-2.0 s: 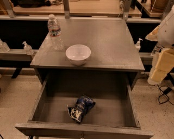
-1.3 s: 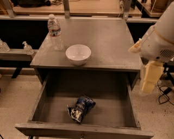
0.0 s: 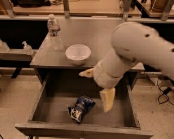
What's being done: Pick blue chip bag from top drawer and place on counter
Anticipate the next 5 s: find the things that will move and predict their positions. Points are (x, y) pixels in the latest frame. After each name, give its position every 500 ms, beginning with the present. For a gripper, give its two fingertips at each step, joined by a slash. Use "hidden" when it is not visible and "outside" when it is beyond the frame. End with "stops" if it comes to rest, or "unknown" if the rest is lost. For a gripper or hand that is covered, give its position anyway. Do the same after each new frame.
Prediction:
blue chip bag: (81, 108) (81, 108) (81, 108) (81, 108) (81, 108) (81, 108) (80, 108) (82, 105) (86, 99) (97, 83) (103, 72)
robot gripper: (79, 74)/(106, 112) (64, 81)/(92, 112) (64, 82)/(92, 112) (67, 88)/(96, 112) (71, 93)/(100, 112) (74, 99)/(96, 111) (79, 103)/(90, 109) (80, 100)/(90, 107) (84, 92)/(96, 99) (96, 75)/(109, 83) (103, 63)/(116, 73)

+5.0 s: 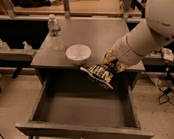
blue chip bag: (103, 72) (104, 71) (110, 63) (118, 53) (118, 47) (116, 50) (116, 56) (116, 56) (115, 55) stops
robot gripper: (103, 63)/(116, 73) (104, 63)/(117, 72) (109, 57)/(122, 65) (117, 47)/(129, 55) (117, 41)/(129, 48) (114, 41)/(127, 53) (108, 36)/(126, 64) (108, 36)/(125, 65) (109, 41)/(123, 63) (113, 44)/(124, 61) (121, 39)/(132, 62)

